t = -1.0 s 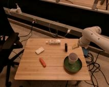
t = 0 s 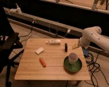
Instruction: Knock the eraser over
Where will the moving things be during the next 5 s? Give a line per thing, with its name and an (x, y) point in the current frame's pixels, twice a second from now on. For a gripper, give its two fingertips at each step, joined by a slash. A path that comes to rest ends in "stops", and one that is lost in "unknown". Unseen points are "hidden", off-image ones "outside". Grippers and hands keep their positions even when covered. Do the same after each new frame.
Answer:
robot's right gripper: (85, 49)/(74, 50) (85, 49)/(74, 50) (85, 49)/(74, 50) (83, 49)/(76, 50) (77, 49)/(73, 50) (77, 50)/(73, 50) (78, 49)/(74, 49) (76, 50)/(72, 51) (77, 50)/(76, 50) (74, 48)/(74, 48) (75, 47)/(72, 46)

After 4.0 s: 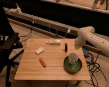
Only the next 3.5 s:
robot's right gripper: (77, 50)/(76, 50) (74, 48)/(74, 48) (75, 47)/(72, 46) (75, 49)/(71, 49) (74, 48)/(70, 47) (73, 48)/(69, 48) (72, 48)/(70, 48) (73, 47)/(73, 47)

